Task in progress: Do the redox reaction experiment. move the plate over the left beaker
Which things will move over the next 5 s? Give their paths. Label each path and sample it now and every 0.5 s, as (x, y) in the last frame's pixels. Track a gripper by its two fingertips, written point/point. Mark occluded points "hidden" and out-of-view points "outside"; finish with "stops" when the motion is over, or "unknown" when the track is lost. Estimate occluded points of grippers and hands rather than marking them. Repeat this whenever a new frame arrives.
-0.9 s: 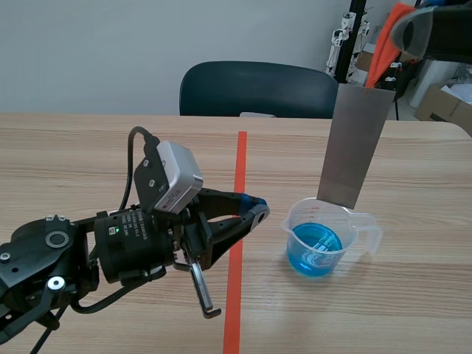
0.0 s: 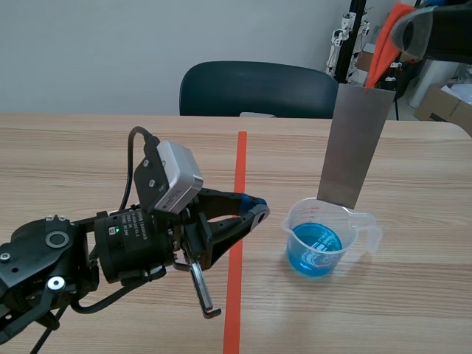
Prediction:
metal plate with orange ribbon: (353, 143) (353, 143) (353, 143) (337, 139) (321, 134) (305, 125) (278, 138) (260, 109) (218, 114) (185, 113) (153, 114)
robot's left gripper: (263, 211)/(263, 211) (263, 212)/(263, 212) (263, 212)/(263, 212) (261, 212)/(261, 212) (194, 226)/(195, 229) (134, 238)/(141, 260) (106, 267)/(120, 305) (34, 304)/(53, 333) (9, 306)/(31, 336) (4, 317)/(30, 344) outside/(31, 340)
robot's right gripper: (409, 24)/(409, 23) (409, 24)/(409, 23) (409, 24)/(409, 23) (397, 28)/(397, 27) (383, 14)/(384, 13) (359, 3)/(360, 2) (324, 27)/(324, 27) outside (240, 0)/outside outside (151, 2)/(153, 1)

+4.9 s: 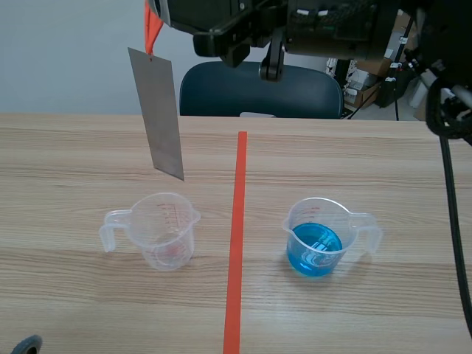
metal plate with orange ribbon: (159, 112) (131, 119) (127, 144) (127, 152) stops
robot's left gripper: outside/(28, 341) (14, 283)/(57, 318) (21, 284)/(65, 317) (24, 285)/(68, 318) (26, 287)/(70, 319) (22, 283)/(66, 316) stops
robot's right gripper: outside outside (127, 47)/(129, 46) (125, 46)/(127, 45) (126, 48)/(128, 48) (126, 49)/(128, 49) (124, 45)/(126, 45) stops

